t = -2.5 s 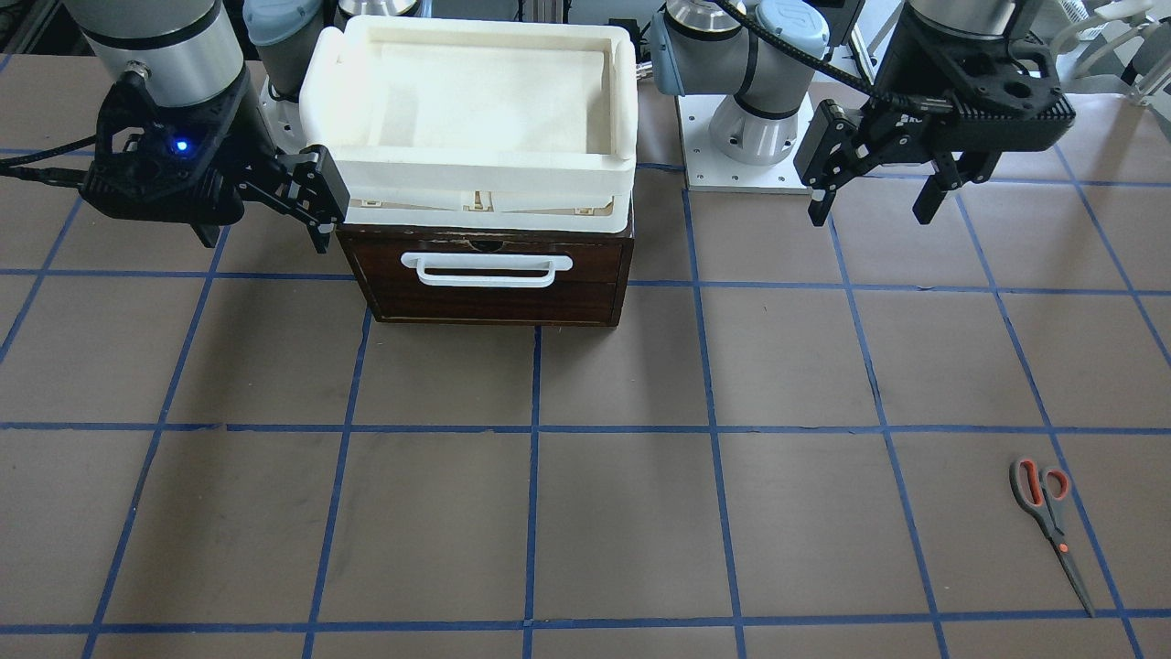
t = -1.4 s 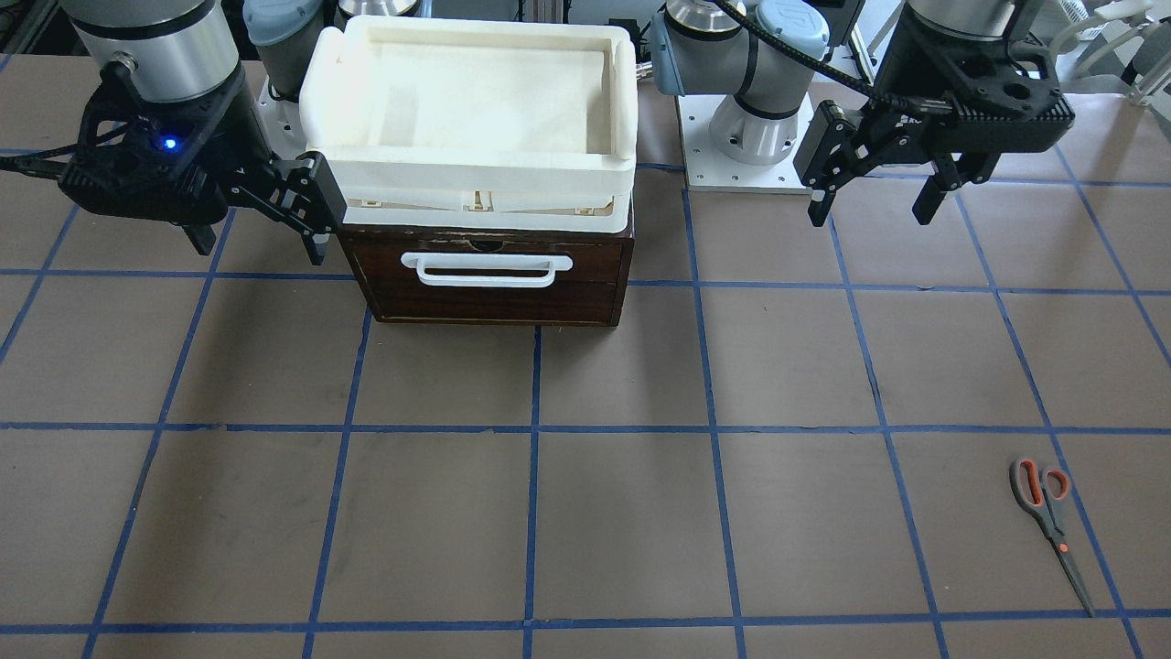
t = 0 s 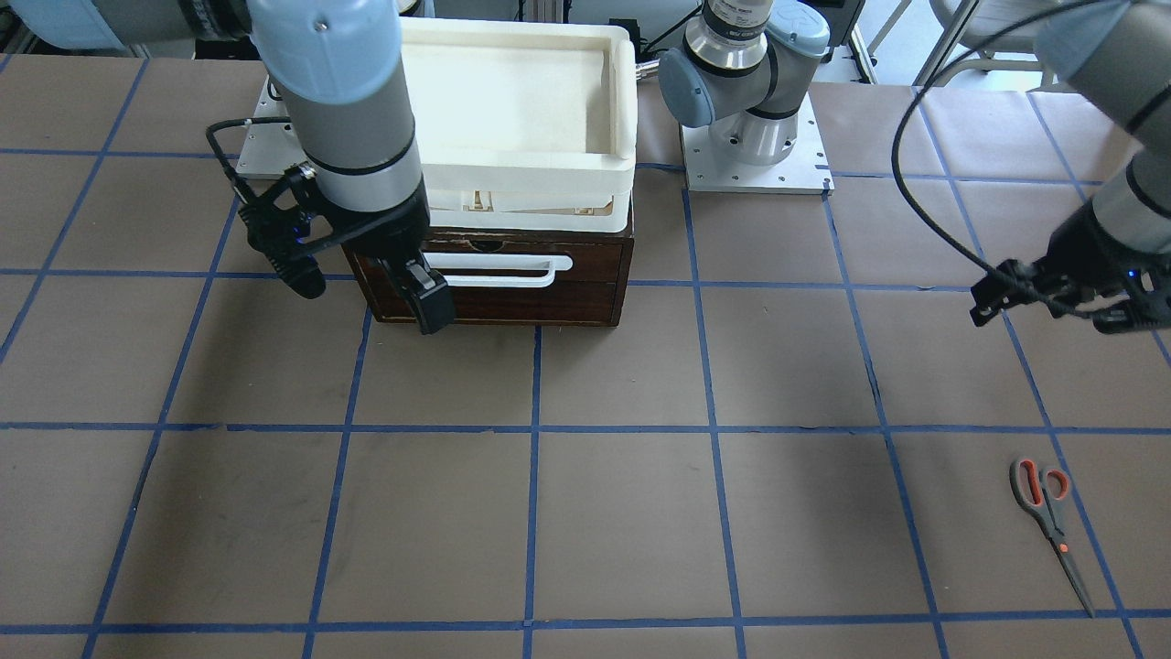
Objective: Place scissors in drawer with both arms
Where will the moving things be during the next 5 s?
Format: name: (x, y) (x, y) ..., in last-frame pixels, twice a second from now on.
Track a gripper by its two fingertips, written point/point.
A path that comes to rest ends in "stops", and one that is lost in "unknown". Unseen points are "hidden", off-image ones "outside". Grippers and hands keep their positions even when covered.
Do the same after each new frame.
orange and grey scissors: (1050, 520) (1050, 520) (1050, 520) (1050, 520) (1051, 520) (1051, 520) (1052, 520) (1054, 519) (1061, 516) (1068, 513) (1067, 486)
robot's left gripper: (1050, 330)/(979, 338) (1093, 445)/(1026, 458) (1080, 512)/(1018, 525) (1077, 519)/(1017, 531) (1075, 522)/(1017, 531) (1074, 524)/(1020, 528) (1069, 529)/(1017, 530) (1065, 533)/(1025, 533) (1057, 533)/(1036, 533) (1071, 530)/(1050, 531) (1094, 497)/(1068, 494)
robot's right gripper: (439, 328)/(397, 265) (477, 344)/(452, 276) (497, 353)/(479, 284) (499, 347)/(484, 278) (495, 337)/(481, 268) (494, 336)/(482, 268) (494, 335)/(483, 267) (497, 337)/(486, 269) (498, 339)/(486, 272) (498, 343)/(486, 276) (504, 362)/(490, 296)

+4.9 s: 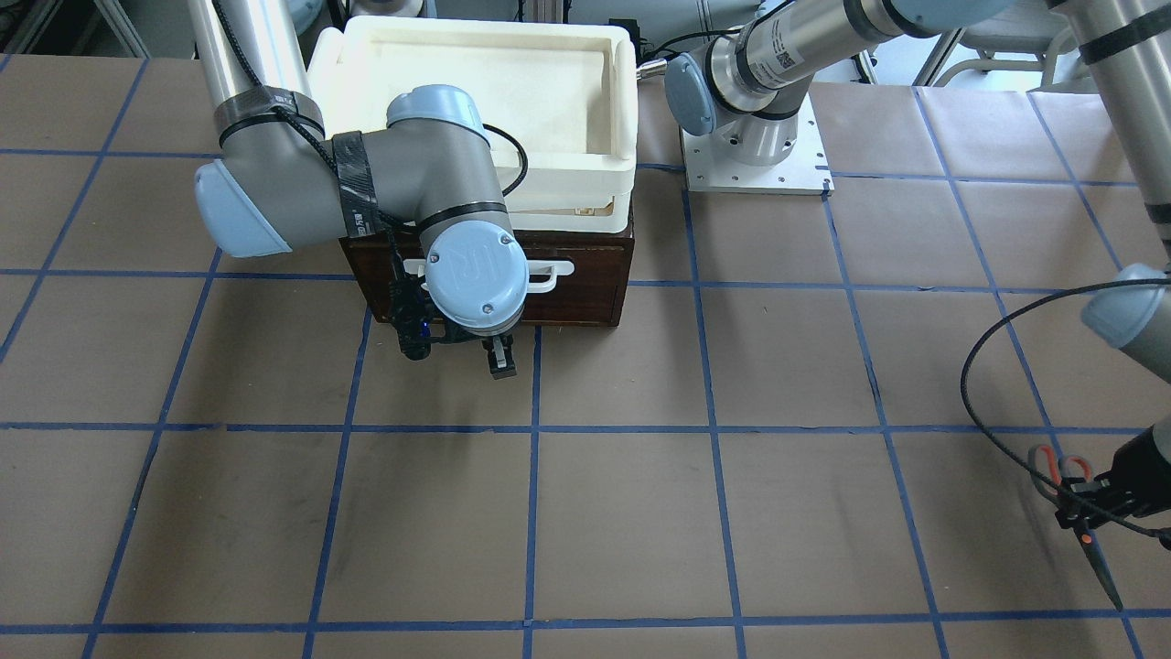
orange and grey scissors: (1074, 511) (1042, 399) (1010, 286) (933, 261) (841, 262) (813, 265) (801, 268) (790, 272) (781, 274) (768, 277) (705, 280)
wooden drawer with white handle: (489, 256) (488, 263) (487, 269) (485, 277) (483, 284) (482, 292) (480, 300) (479, 306) (479, 309) stops
robot's left gripper: (1092, 508)/(1067, 506) (1097, 425)/(1066, 413) (1031, 306)/(1000, 287) (882, 255)/(861, 233) (810, 273)/(798, 249) (805, 272)/(794, 249) (795, 279)/(785, 255) (769, 284)/(760, 260) (760, 286)/(752, 262) (755, 289)/(747, 265) (694, 289)/(690, 265)
robot's right gripper: (503, 358)/(490, 292) (506, 372)/(489, 305) (507, 387)/(490, 320) (507, 407)/(489, 340) (503, 420)/(485, 353) (492, 434)/(473, 365) (491, 449)/(471, 380) (492, 458)/(469, 389) (497, 461)/(470, 394) (500, 468)/(471, 401) (501, 473)/(470, 405)

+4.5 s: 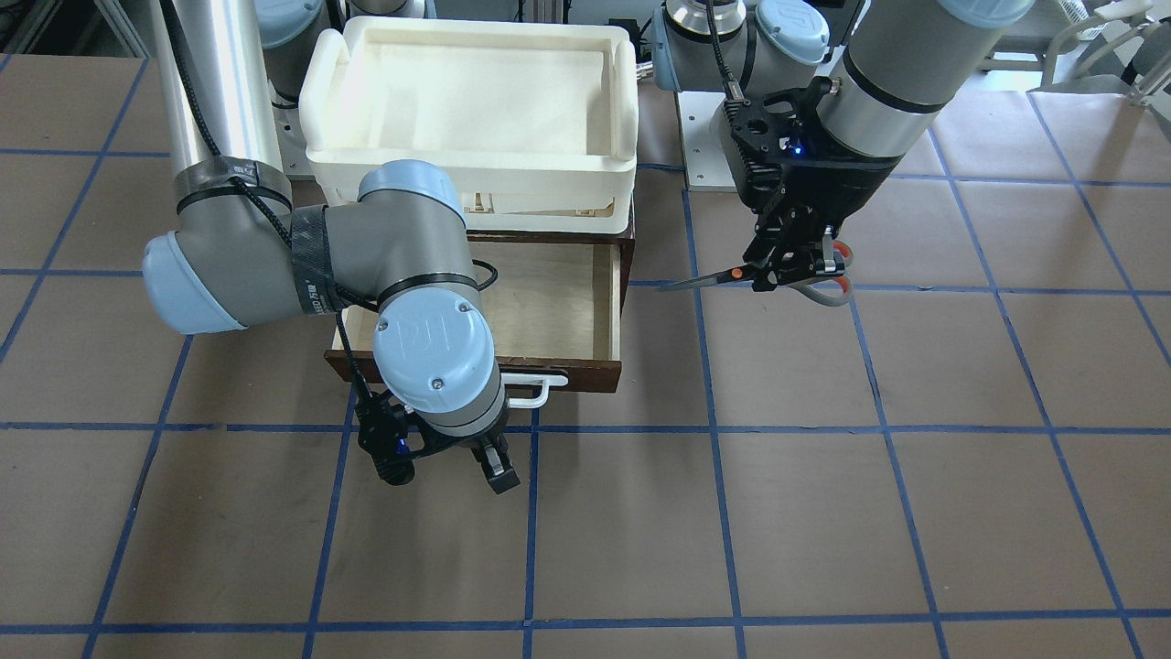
orange and grey scissors: (772, 276) (708, 280) (669, 277) (617, 291) (573, 300) (536, 302) (499, 304) (490, 301) (487, 300) (488, 306) (489, 313)
robot's left gripper: (756, 289)/(748, 265) (698, 289)/(693, 265) (653, 286)/(651, 262) (604, 301)/(602, 278) (538, 316)/(539, 293) (495, 315)/(496, 293) (482, 313)/(483, 291) (474, 308)/(475, 286) (474, 307)/(474, 283) (474, 321)/(475, 257) (515, 332)/(502, 264)
robot's right gripper: (500, 468)/(471, 400) (501, 473)/(471, 406) (496, 461)/(465, 392) (450, 453)/(406, 388) (385, 428)/(313, 381) (355, 384)/(259, 360) (343, 348)/(241, 341) (347, 329)/(242, 325) (353, 319)/(250, 316) stops

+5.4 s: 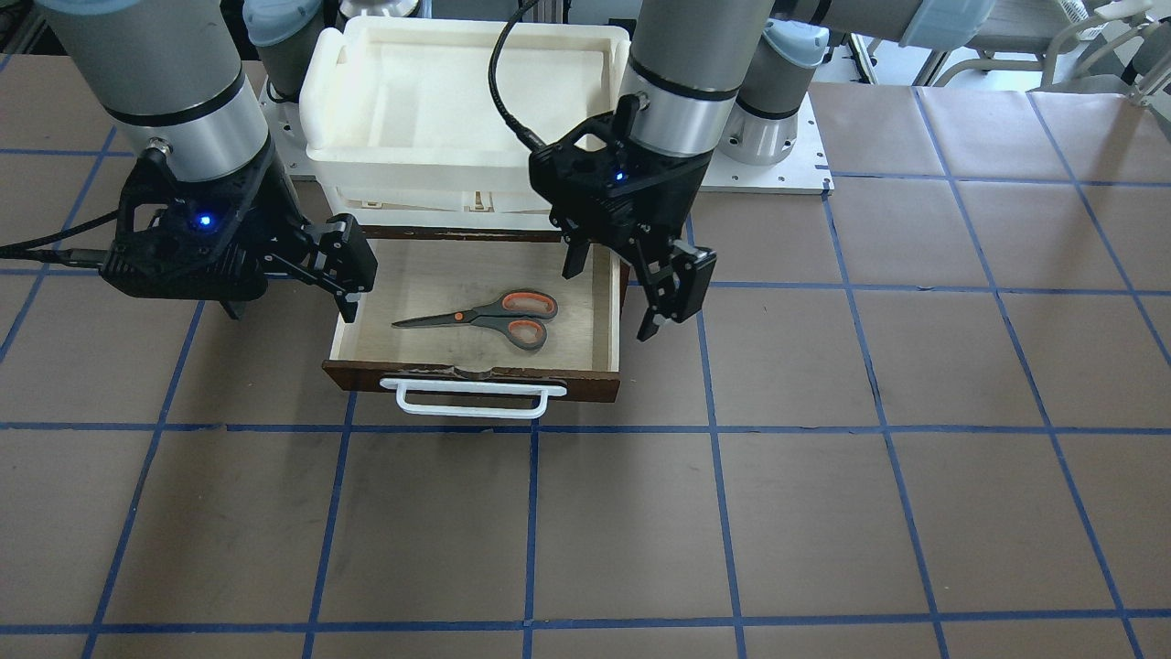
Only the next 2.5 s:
robot's left gripper: (640, 335)/(574, 279) (791, 270)/(685, 263) (820, 209)/(730, 219) (812, 220)/(723, 227) (812, 215)/(721, 213) (812, 215)/(720, 212)
robot's right gripper: (350, 315)/(248, 312) (351, 313)/(249, 309) (354, 303)/(253, 299) (354, 295)/(254, 291) (348, 281)/(248, 276) (347, 266)/(247, 261)

